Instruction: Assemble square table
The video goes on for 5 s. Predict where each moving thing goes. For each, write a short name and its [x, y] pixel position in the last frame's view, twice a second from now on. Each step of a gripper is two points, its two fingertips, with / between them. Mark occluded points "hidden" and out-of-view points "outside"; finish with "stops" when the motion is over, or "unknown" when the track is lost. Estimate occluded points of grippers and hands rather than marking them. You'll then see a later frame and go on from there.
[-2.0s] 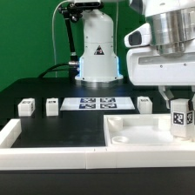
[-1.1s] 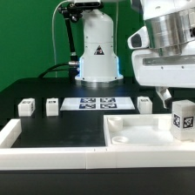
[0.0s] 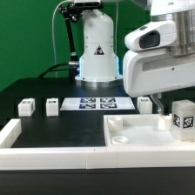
gripper: [168, 115]/outside [165, 117]/outside [173, 115]/[188, 111] [173, 115]/[190, 112] [171, 113]/[188, 113] [179, 112]/[190, 115] [176, 110]/outside [169, 113]/outside [167, 114]/outside [167, 116]/outside [177, 115]/[192, 113]

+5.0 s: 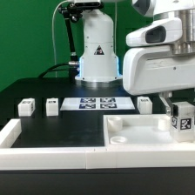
gripper: [177, 115]/[192, 113] [175, 115]/[192, 114] [174, 114]/[190, 115] [176, 113]/[186, 115] [177, 112]/[188, 115] [170, 110]/outside [168, 112]/outside [167, 114]/outside [170, 115]/outside [175, 114]/[192, 113] [175, 113]/[192, 113]

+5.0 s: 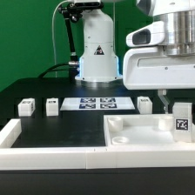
white table leg: [183, 123] [183, 123] [182, 123] [182, 123] [182, 123] [182, 123] [182, 123] [181, 123] [180, 123] [178, 122] [169, 123]
white square tabletop: [147, 134] [147, 134] [146, 134] [146, 133] [146, 133] [146, 133] [145, 133] [145, 133] [145, 133] [144, 132] [139, 131]
gripper: [175, 113]/[192, 113] [177, 112]/[192, 114] [179, 112]/[188, 115] [175, 110]/[193, 117] [169, 112]/outside [169, 114]/outside [166, 116]/outside [170, 116]/[191, 113] [172, 116]/[188, 114] [172, 114]/[189, 114] [164, 114]/[180, 116]

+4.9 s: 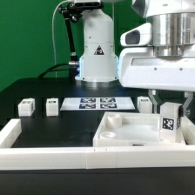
white table leg: [171, 123] [160, 123] [157, 122] stops
white square tabletop: [140, 131] [135, 130] stops
gripper: [165, 114]/[182, 116] [153, 113]/[167, 116] [152, 108]/[177, 112] [148, 98]/[184, 100] [146, 100]/[182, 101] [136, 97]/[171, 97] [136, 96]/[168, 95] [137, 94]/[166, 93] [134, 94]/[162, 94] [131, 94]/[159, 94] [129, 93]/[156, 93]

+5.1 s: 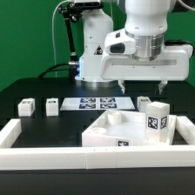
white table leg: [145, 105] [145, 105] [145, 105] [145, 105] [145, 105] [145, 105] [145, 105] [143, 105] [142, 105] [138, 98] [132, 84]
gripper: [128, 94]/[155, 94] [132, 93]/[158, 91] [131, 93]/[157, 92] [132, 98]/[157, 96] [131, 98]/[156, 96] [133, 98]/[157, 97] [130, 104]/[154, 103] [134, 103]/[149, 103] [136, 103]/[147, 103] [132, 95]/[144, 95] [127, 83]/[138, 82]

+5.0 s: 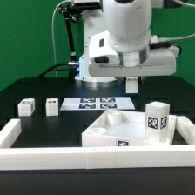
white table leg: [132, 84] [128, 85] [124, 86] [118, 87] [110, 82] [101, 83] [101, 87] [100, 90] [98, 96] [98, 101] [98, 107]
gripper: [127, 83]/[138, 82] [122, 84]/[134, 83] [118, 83]/[130, 82] [113, 86]/[127, 86] [103, 77]/[117, 78] [95, 78]/[109, 79] [94, 82]/[109, 82] [94, 83]/[109, 83] [90, 88]/[105, 88] [91, 95]/[107, 96] [91, 102]/[106, 104]

